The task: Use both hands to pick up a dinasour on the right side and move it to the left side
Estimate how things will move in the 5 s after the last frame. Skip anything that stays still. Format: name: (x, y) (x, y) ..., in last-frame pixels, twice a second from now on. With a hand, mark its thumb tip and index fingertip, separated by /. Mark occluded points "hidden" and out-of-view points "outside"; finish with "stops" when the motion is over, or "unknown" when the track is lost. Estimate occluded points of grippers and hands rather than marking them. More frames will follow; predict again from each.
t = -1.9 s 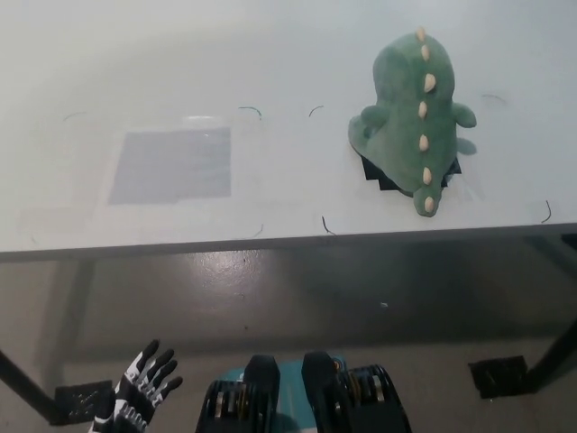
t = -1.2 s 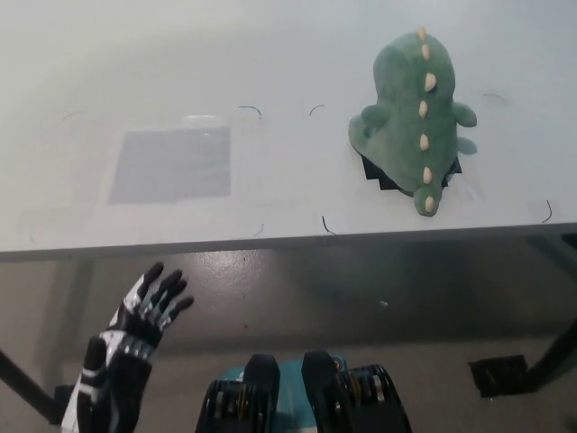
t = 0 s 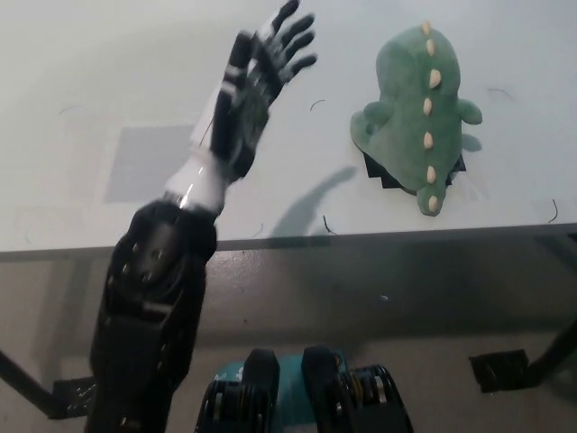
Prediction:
green plush dinosaur: (415, 119) (415, 119) (415, 119) (415, 119) (415, 119) (415, 119) (415, 119) (415, 119) (416, 101) (418, 89) (415, 98)
left robot hand: (243, 35)/(295, 2) (305, 5)/(341, 0) (331, 2)/(350, 14) (344, 0)/(358, 17) (354, 9)/(360, 36) (341, 59)/(345, 88) (347, 82)/(351, 110) (356, 85)/(362, 114) (371, 71)/(375, 101) (380, 61)/(382, 94) (378, 69)/(380, 101)
right robot hand: outside (547, 115)/(574, 52) (513, 78)/(546, 24) (508, 46)/(535, 9) (492, 62)/(523, 32) (487, 113)/(516, 89) (485, 129)/(514, 106) (480, 125)/(505, 106) (436, 106)/(470, 76) (436, 96)/(473, 63) (431, 103)/(470, 76)

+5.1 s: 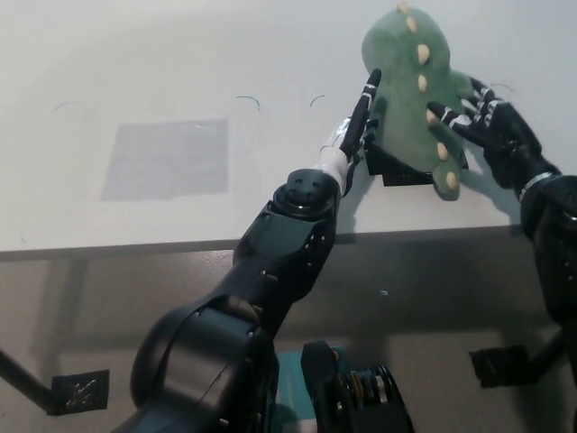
green plush dinosaur: (415, 101) (388, 114) (311, 118) (261, 124) (212, 134) (188, 147) (186, 150) (189, 152) (196, 152) stops
left robot hand: (377, 71)/(379, 103) (343, 91)/(350, 117) (261, 99)/(269, 116) (206, 109)/(215, 123) (155, 124)/(166, 132) (106, 147)/(122, 146) (90, 149)/(105, 147) (85, 148)/(101, 145) (64, 150)/(81, 143) (36, 164)/(57, 147) (45, 205)/(73, 176)
right robot hand: (430, 106)/(469, 79) (388, 139)/(433, 114) (310, 175)/(351, 122) (259, 189)/(299, 132) (219, 189)/(253, 130) (181, 207)/(209, 135) (172, 211)/(200, 142) (180, 210)/(207, 140) (206, 188)/(232, 120) (240, 160)/(267, 86) (338, 185)/(365, 105)

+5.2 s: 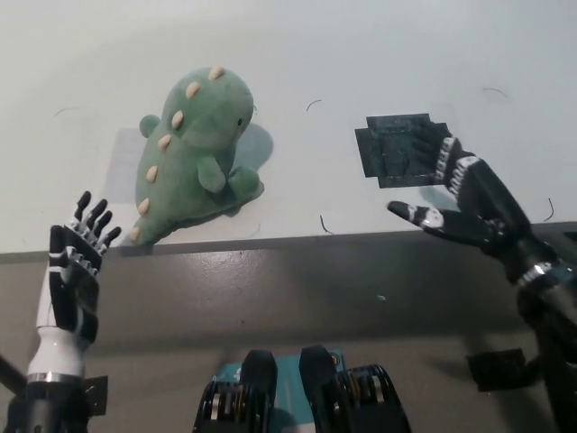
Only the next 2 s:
left robot hand: (56, 227)/(87, 193) (91, 250)/(125, 213) (111, 263)/(144, 223) (113, 269)/(147, 227) (112, 276)/(146, 232)
right robot hand: (389, 206)/(417, 124) (485, 258)/(512, 171) (535, 290)/(560, 207) (546, 305)/(571, 224) (547, 309)/(572, 227)

